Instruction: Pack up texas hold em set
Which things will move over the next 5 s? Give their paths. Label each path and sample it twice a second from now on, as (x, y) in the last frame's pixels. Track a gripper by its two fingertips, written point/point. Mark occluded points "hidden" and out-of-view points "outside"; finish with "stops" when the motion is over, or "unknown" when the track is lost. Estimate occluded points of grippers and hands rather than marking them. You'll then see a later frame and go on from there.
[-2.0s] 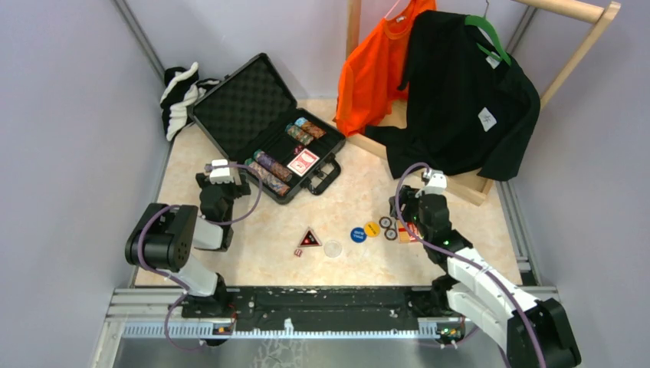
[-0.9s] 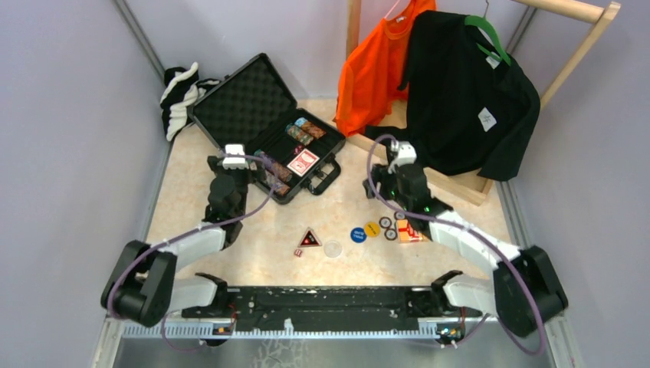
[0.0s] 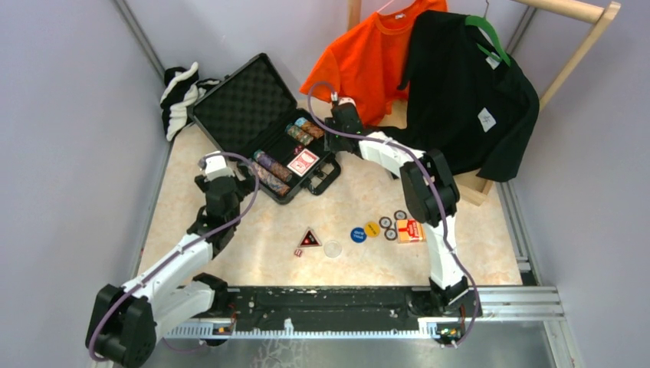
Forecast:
robot's left gripper: (221, 179)/(248, 170) (222, 184)/(250, 175) (223, 185)/(250, 175) (223, 186)/(250, 177) (223, 186)/(251, 177) (224, 186)/(251, 177) (230, 186)/(256, 178) stops
robot's right gripper: (325, 145)/(336, 144) (332, 145)/(336, 144) (331, 140)/(333, 140) (325, 140)/(334, 138) (324, 136)/(328, 135) (326, 139)/(327, 139) (329, 140)/(330, 140) (329, 141)/(329, 141) (324, 148)/(324, 148) (320, 152)/(320, 152) (316, 157)/(316, 157)

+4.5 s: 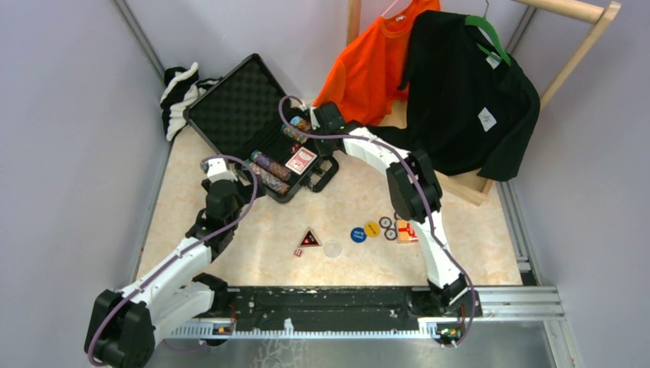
black poker case: (263, 129) (263, 129) (263, 129) (263, 129) (263, 129) (263, 129) (263, 129) (262, 132) (265, 139) (270, 146) (273, 147)
robot's left gripper: (233, 184)/(259, 176) (233, 185)/(259, 176) (234, 185)/(260, 176) (237, 179)/(262, 168) (222, 175)/(242, 158) (219, 177)/(239, 159) (219, 172)/(238, 154) (217, 173)/(237, 155) stops
robot's right gripper: (320, 152)/(320, 152) (316, 157)/(316, 157) (310, 165)/(310, 164) (308, 165)/(315, 160) (323, 151)/(338, 146) (325, 132)/(341, 129) (327, 142)/(340, 139) (336, 138)/(337, 138) (340, 144)/(342, 144) (346, 162)/(348, 162) (348, 174)/(351, 174)

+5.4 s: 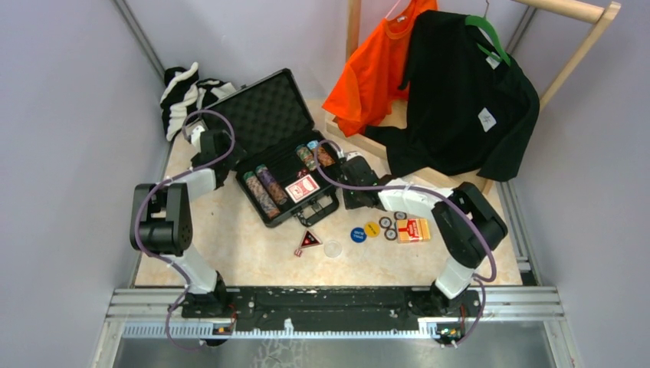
robot's left gripper: (219, 167)/(238, 150) (219, 164)/(238, 147) (219, 164)/(237, 148) (219, 164)/(237, 148) (219, 164)/(238, 148) (221, 164)/(240, 147) (222, 164)/(241, 148) (226, 153)/(248, 137) (230, 176)/(253, 162) (231, 181)/(254, 167) (231, 181)/(254, 167)
robot's right gripper: (346, 202)/(346, 202) (338, 168)/(347, 166) (342, 161)/(350, 159) (341, 163)/(345, 161) (343, 164)/(343, 163) (343, 175)/(344, 175) (340, 185)/(345, 183) (336, 175)/(336, 175) (333, 190)/(334, 190) (326, 179)/(327, 179) (327, 176)/(327, 175)

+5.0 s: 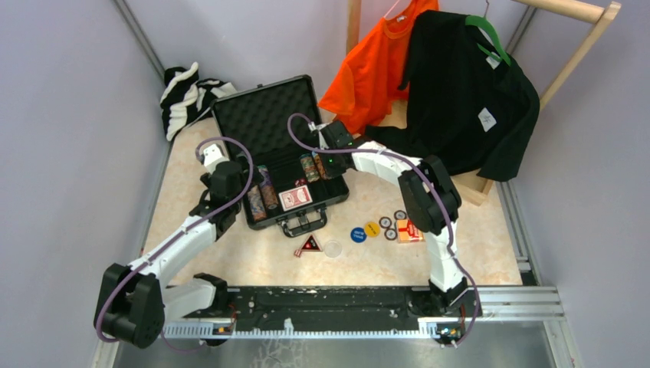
red and yellow card box: (412, 231) (412, 231) (412, 231) (412, 231) (412, 231) (412, 231) (416, 232) (416, 232) (416, 232) (410, 225) (395, 218)
robot's left gripper: (231, 181)/(254, 167) (232, 182)/(256, 168) (232, 181)/(256, 168) (233, 181)/(257, 168) (251, 182)/(277, 174) (285, 183)/(312, 185) stops
robot's right gripper: (327, 176)/(327, 176) (317, 186)/(317, 186) (313, 184)/(313, 184) (315, 176)/(316, 176) (342, 184)/(352, 178) (377, 220)/(378, 220) (399, 226)/(399, 226) (398, 208)/(427, 222) (401, 224)/(432, 230) (397, 225)/(427, 229) (371, 205)/(398, 208)

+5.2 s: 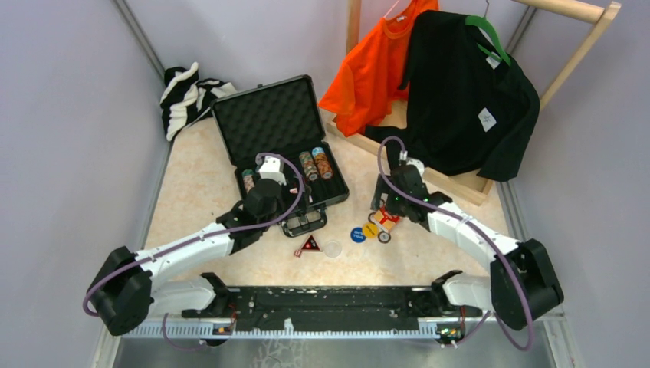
red and yellow card box: (388, 216) (386, 217) (386, 218) (379, 206) (371, 205) (363, 207) (355, 208) (337, 198) (292, 172) (280, 170) (283, 170)
robot's left gripper: (282, 187)/(309, 187) (282, 187)/(309, 188) (282, 187)/(309, 188) (296, 182)/(322, 185) (338, 183)/(357, 191) (347, 206)/(357, 209) (351, 207)/(353, 208) (320, 183)/(323, 183) (281, 169)/(284, 167) (273, 172)/(276, 169) (278, 171)/(281, 169)
robot's right gripper: (373, 203)/(400, 208) (376, 210)/(400, 218) (379, 211)/(398, 218) (369, 195)/(389, 196) (352, 209)/(368, 200) (348, 216)/(361, 203) (347, 217)/(360, 203) (343, 208)/(359, 193) (337, 207)/(354, 193) (331, 211)/(346, 198) (329, 213)/(344, 200)

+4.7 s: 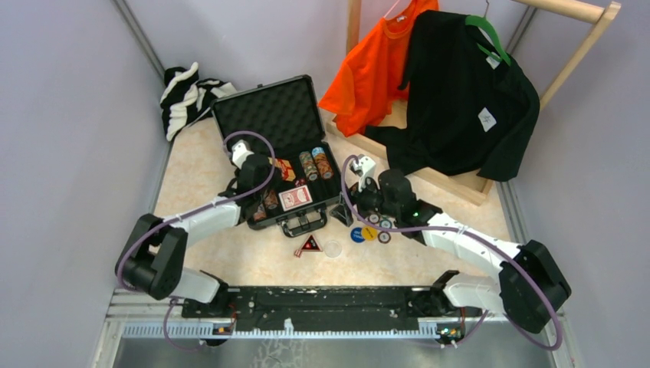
robot's left gripper: (275, 171)/(278, 169) (279, 171)/(282, 169) (274, 178)/(291, 165) (260, 173)/(281, 161) (269, 173)/(291, 162) (274, 172)/(296, 163) (271, 168)/(294, 158) (282, 169)/(302, 161) (278, 166)/(300, 157) (273, 186)/(299, 182) (276, 187)/(301, 184)
robot's right gripper: (330, 212)/(345, 198) (330, 215)/(344, 202) (329, 216)/(344, 202) (329, 217)/(343, 204) (329, 218)/(343, 205) (330, 220)/(345, 207) (330, 220)/(345, 207) (331, 221)/(346, 208) (342, 215)/(359, 206) (364, 221)/(386, 217) (366, 231)/(387, 228)

